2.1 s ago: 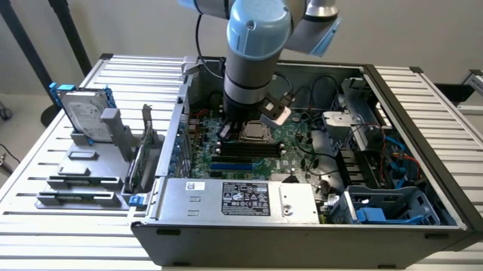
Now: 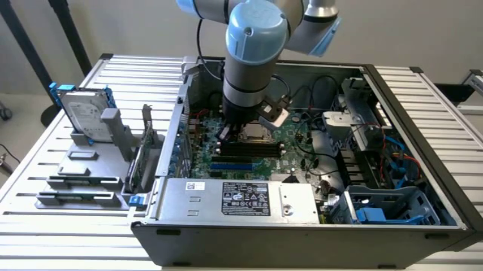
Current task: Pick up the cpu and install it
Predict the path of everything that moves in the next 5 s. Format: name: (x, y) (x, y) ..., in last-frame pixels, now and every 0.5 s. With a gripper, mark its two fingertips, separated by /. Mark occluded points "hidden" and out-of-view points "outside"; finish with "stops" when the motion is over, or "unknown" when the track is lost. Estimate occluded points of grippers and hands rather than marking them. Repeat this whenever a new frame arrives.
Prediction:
gripper: (235, 141)/(235, 141) (235, 141)/(235, 141) (235, 142)/(235, 142) (235, 142)/(235, 142) (234, 140)/(235, 140) (234, 135)/(234, 135) (234, 131)/(234, 131) (233, 130)/(233, 129) (232, 127)/(232, 127) stops

